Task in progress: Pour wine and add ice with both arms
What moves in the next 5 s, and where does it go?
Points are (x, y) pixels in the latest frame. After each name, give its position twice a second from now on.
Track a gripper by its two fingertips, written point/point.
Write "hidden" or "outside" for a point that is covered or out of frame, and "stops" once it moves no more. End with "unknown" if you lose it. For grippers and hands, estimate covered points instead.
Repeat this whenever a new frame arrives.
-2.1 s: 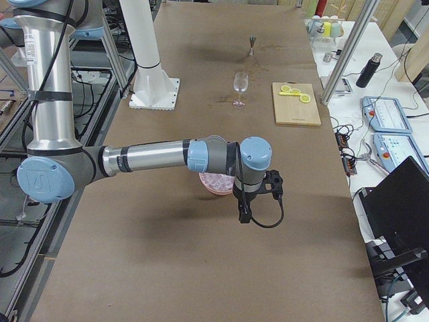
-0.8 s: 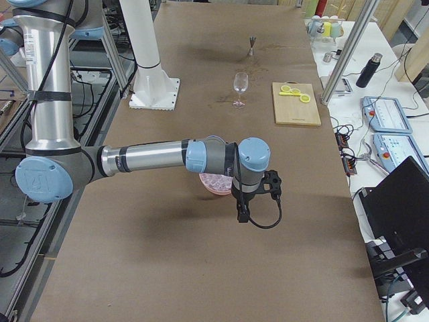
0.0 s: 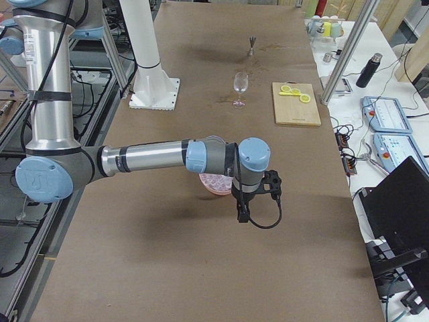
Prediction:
robot's left gripper: outside outside outside outside outside (241, 10)/(242, 15) (234, 25)/(236, 30) (234, 34)/(237, 41) (237, 41)/(240, 49) (239, 46)/(242, 54) (244, 45)/(248, 53)

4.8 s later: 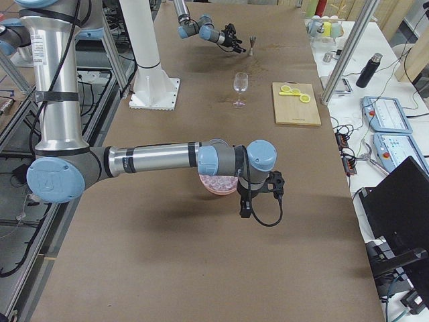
metal jigger: (252, 46) (252, 46) (252, 46) (252, 46) (253, 41) (255, 37) (256, 32) (250, 38) (242, 47) (234, 55) (230, 59)
robot's left gripper: (241, 46)/(244, 54) (248, 45)/(253, 53) (251, 45)/(256, 53) (251, 46)/(256, 54) (253, 48)/(256, 52) (257, 43)/(258, 45) (260, 35)/(260, 37) (256, 44)/(256, 46) (244, 55)/(244, 57) (236, 64)/(235, 66) (233, 67)/(232, 69)

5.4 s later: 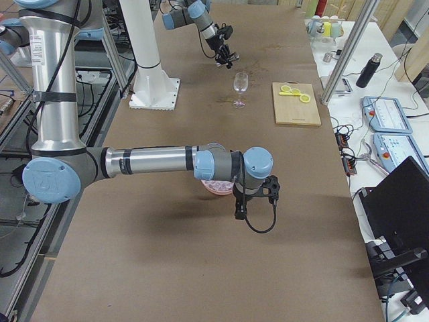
metal jigger: (228, 60) (228, 62) (229, 62) (229, 61) (230, 59) (230, 58) (231, 57) (239, 47) (246, 38) (254, 28) (253, 32)
robot's left gripper: (230, 69)/(229, 71) (229, 71)/(228, 73) (230, 71)/(228, 73) (230, 68)/(228, 71) (229, 65)/(228, 67) (229, 66)/(228, 69) (230, 64)/(228, 66) (231, 62)/(229, 64) (241, 53)/(240, 55) (256, 37)/(255, 39) (263, 26)/(264, 28)
robot's right gripper: (238, 192)/(238, 215) (238, 194)/(238, 216) (239, 193)/(239, 215) (241, 191)/(241, 214) (241, 191)/(241, 213) (241, 190)/(241, 213) (241, 190)/(242, 213) (245, 187)/(246, 210) (250, 186)/(251, 209) stops

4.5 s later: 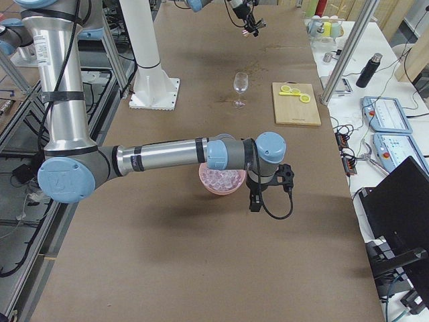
metal jigger: (254, 28) (253, 32) (252, 36) (251, 40) (249, 42) (248, 45) (247, 47) stops
robot's left gripper: (256, 37)/(256, 39) (264, 26)/(264, 28) (259, 36)/(260, 37) (254, 44)/(255, 45) (252, 46)/(253, 47) (251, 48)/(252, 50) (250, 49)/(251, 50) (249, 47)/(252, 51) (245, 46)/(249, 53) (238, 44)/(241, 51) (233, 40)/(235, 46)

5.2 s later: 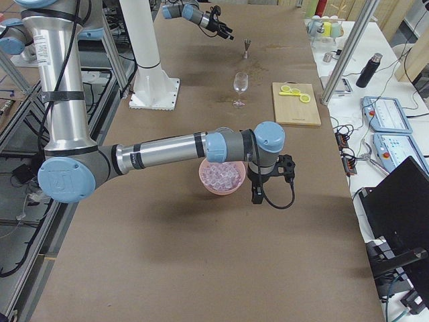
clear ice cube: (227, 176) (227, 176) (227, 176) (227, 176) (227, 176) (227, 176) (227, 176) (227, 176) (230, 170) (239, 156) (249, 129)
robot's left gripper: (231, 34)/(233, 41) (238, 22)/(237, 31) (242, 8)/(239, 18) outside/(247, 6) outside/(251, 4) outside/(251, 4) outside/(251, 4) outside/(251, 5) outside/(251, 5) outside/(251, 3) outside
robot's right gripper: (253, 178)/(255, 200) (251, 155)/(254, 175) (240, 139)/(244, 157) (231, 149)/(236, 165) (225, 157)/(231, 172) (221, 165)/(228, 180) (222, 169)/(228, 181) (222, 170)/(228, 180) (224, 172)/(226, 176) (234, 156)/(236, 160) (249, 121)/(250, 126)

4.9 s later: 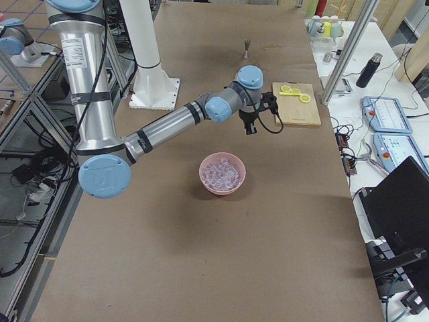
clear ice cube: (250, 134) (244, 100) (240, 77) (239, 76) (239, 75) (240, 81) (241, 87) stops
robot's right gripper: (247, 128)/(249, 132) (247, 85)/(247, 89) (240, 74)/(240, 78) (239, 74)/(239, 78) (240, 72)/(240, 76) (241, 71)/(241, 78) (243, 69)/(244, 83) (251, 93)/(254, 108) (261, 139)/(266, 156) (259, 189)/(263, 211) (255, 202)/(258, 225)

